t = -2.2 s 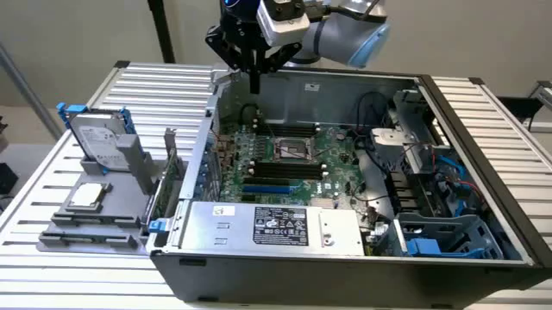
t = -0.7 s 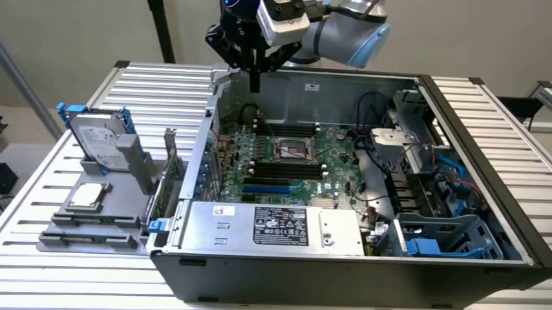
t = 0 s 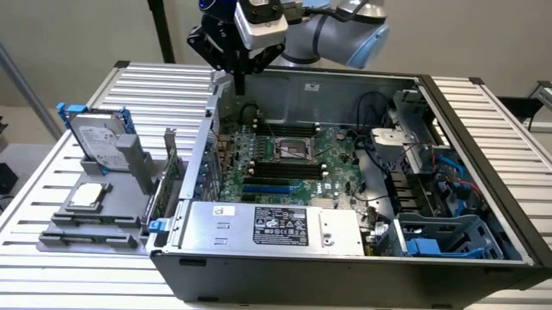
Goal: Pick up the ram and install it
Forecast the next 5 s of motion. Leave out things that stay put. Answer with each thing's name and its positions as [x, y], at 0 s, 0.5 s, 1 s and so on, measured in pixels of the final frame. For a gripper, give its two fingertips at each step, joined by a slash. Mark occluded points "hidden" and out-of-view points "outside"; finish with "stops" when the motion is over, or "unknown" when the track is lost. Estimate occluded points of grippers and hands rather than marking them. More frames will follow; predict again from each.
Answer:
gripper: [243, 91]/[243, 91] [228, 93]/[227, 93] [212, 96]/[212, 96] [197, 99]/[196, 99] [181, 102]/[180, 102] [170, 106]/[169, 106] [162, 111]/[161, 111] [153, 115]/[153, 115] [146, 117]/[146, 117] [131, 119]/[131, 119] [118, 121]/[117, 121]

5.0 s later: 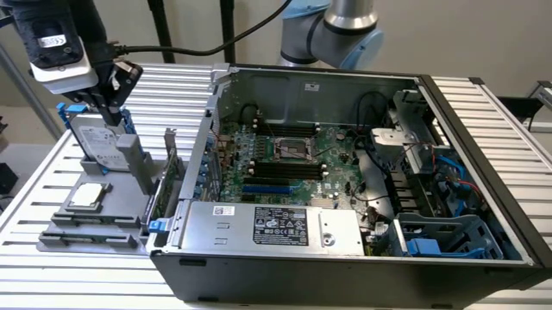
gripper: [118, 121]/[117, 121] [110, 124]/[109, 124] [105, 128]/[104, 128] [99, 132]/[98, 132] [90, 137]/[90, 137] [82, 142]/[81, 141] [74, 147]/[74, 147] [69, 153]/[68, 153] [63, 160]/[63, 160] [59, 166]/[59, 166] [55, 173]/[54, 173]

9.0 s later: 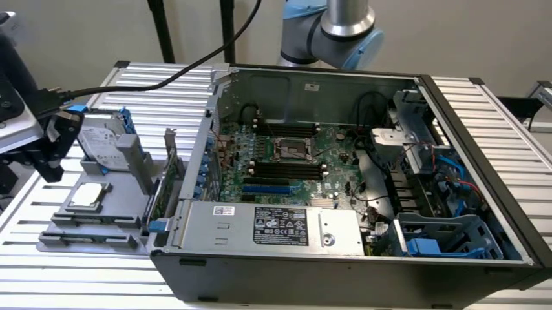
gripper: [57, 176]/[56, 176] [57, 177]/[57, 177] [58, 178]/[57, 178] [59, 179]/[58, 179] [60, 180]/[59, 180] [60, 181]/[60, 181] [61, 182]/[61, 182] [62, 184]/[62, 184] [63, 185]/[63, 185] stops

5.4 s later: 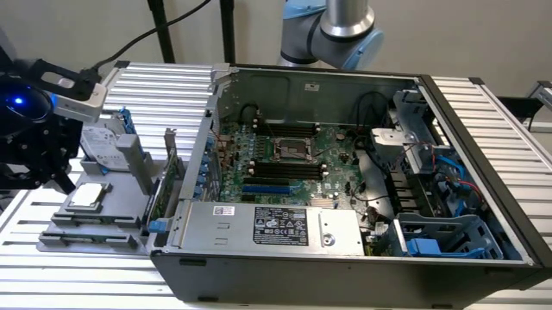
gripper: [67, 189]/[66, 189] [68, 190]/[68, 191] [69, 192]/[69, 192] [69, 193]/[69, 193] [68, 195]/[68, 195] [66, 198]/[65, 198] [67, 198]/[60, 207] [68, 199]/[56, 215] [68, 203]/[57, 219] [71, 206]/[61, 222] [74, 210]/[64, 226]

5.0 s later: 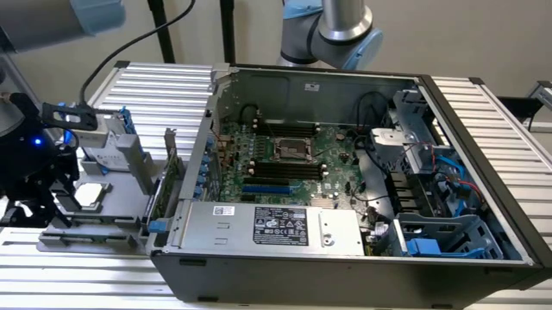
gripper: [74, 210]/[64, 226] [76, 213]/[67, 229] [79, 216]/[70, 232] [81, 219]/[73, 235] [84, 222]/[76, 238] [86, 225]/[78, 241] [88, 228]/[81, 243] [91, 230]/[84, 245] stops

